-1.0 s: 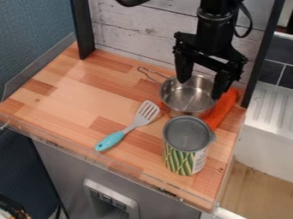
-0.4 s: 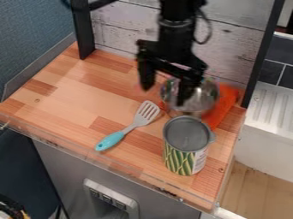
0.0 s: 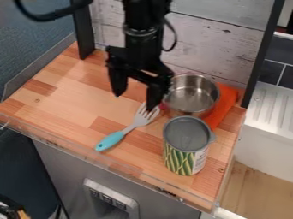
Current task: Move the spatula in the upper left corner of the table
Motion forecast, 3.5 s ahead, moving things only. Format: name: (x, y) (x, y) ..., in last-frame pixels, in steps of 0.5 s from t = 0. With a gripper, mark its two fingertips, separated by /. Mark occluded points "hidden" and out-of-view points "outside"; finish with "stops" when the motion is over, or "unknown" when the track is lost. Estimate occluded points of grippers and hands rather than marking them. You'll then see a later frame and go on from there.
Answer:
grey spatula with turquoise handle: (130, 125) (130, 125) (130, 125) (126, 122) (108, 107) (87, 83) (87, 74) (87, 69)
black robot gripper: (117, 96)/(149, 111) (105, 123)/(133, 142) (103, 140)/(125, 156) (100, 139)/(113, 147) (83, 125)/(96, 132) (64, 99)/(77, 105) (66, 89)/(78, 94) (67, 85)/(79, 89)

